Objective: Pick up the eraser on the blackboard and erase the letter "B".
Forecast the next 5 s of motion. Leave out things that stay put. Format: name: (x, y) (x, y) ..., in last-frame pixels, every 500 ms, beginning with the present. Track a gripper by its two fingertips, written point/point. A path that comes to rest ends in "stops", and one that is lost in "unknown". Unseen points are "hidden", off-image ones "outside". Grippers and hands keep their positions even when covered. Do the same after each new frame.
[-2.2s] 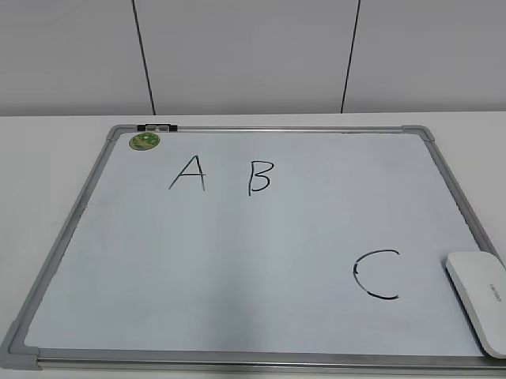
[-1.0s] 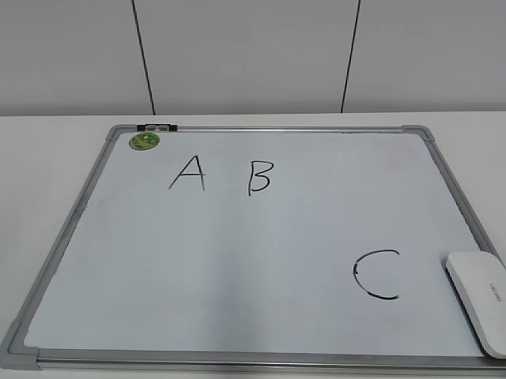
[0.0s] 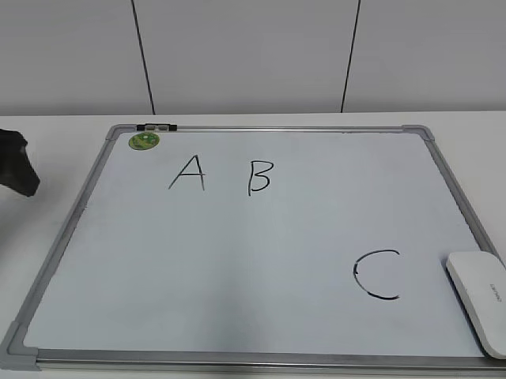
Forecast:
robot's left gripper: (15, 162)/(61, 163) (64, 174)/(97, 176) (84, 183)/(112, 184) (80, 187)/(105, 186) (91, 190)/(110, 189) (93, 197)/(112, 195) (102, 197)/(109, 196) stops
robot's right gripper: outside outside outside outside outside outside outside outside outside outside (487, 285)/outside

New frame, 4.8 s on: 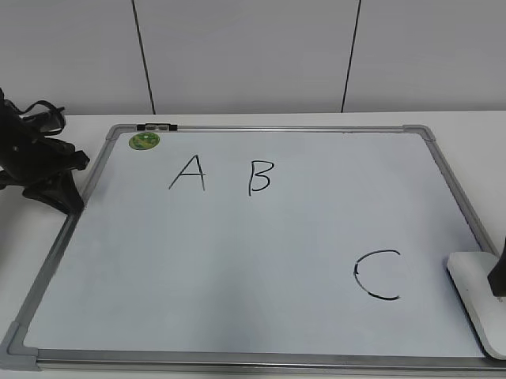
white board eraser: (485, 304) (485, 304) (485, 304) (485, 301) (469, 225) (368, 151) (294, 157) (292, 170) (290, 169) (288, 168) (276, 171)
robot's right gripper: (501, 289)/outside (472, 297)/outside (467, 315)/outside (470, 310)/outside (455, 236)/(498, 234) (343, 152)/(377, 143) (275, 157)/(304, 147) (273, 174)/(300, 163) (272, 174)/(298, 162) (271, 176)/(297, 164) (252, 183)/(276, 167)

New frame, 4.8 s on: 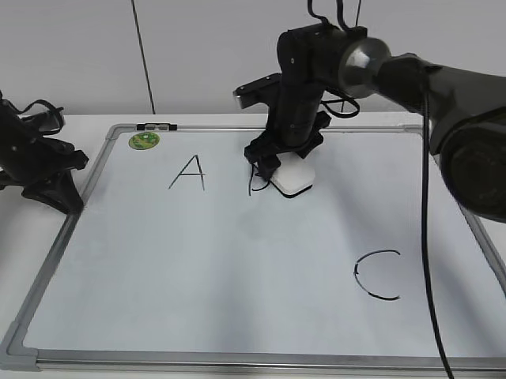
white board eraser: (282, 168) (261, 178) (273, 173) (302, 165) (328, 117) (403, 122) (457, 169) (463, 194) (453, 202) stops
robot's left gripper: (105, 199)/(107, 199) (105, 199)/(107, 199) (105, 199)/(107, 199) (105, 199)/(107, 199) (104, 199)/(106, 199) (104, 199)/(106, 199) (104, 200)/(106, 199) (104, 200)/(106, 199) (104, 200)/(106, 199) (104, 200)/(106, 199) (98, 191)/(112, 189)
robot's right gripper: (264, 178)/(289, 164) (234, 193)/(258, 175) (256, 184)/(280, 166) (289, 173)/(314, 156) (305, 126)/(333, 110) (370, 123)/(404, 108) (447, 190)/(489, 186) (444, 199)/(485, 199) (431, 201)/(470, 202) (429, 200)/(471, 200) (449, 160)/(495, 157)

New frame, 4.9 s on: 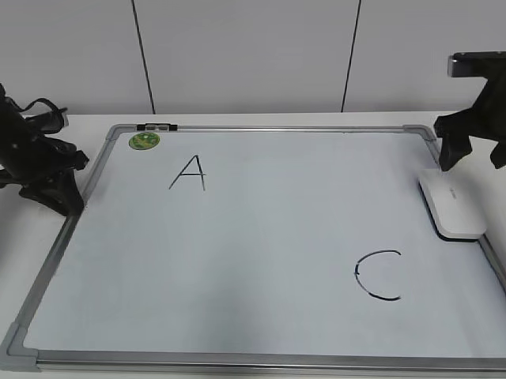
robot's left gripper: (101, 199)/(108, 197) (78, 131)/(100, 128) outside/(21, 14) outside outside outside outside outside outside outside outside
robot's right gripper: (444, 168)/(490, 165) (475, 127)/outside outside outside outside outside outside outside outside outside outside

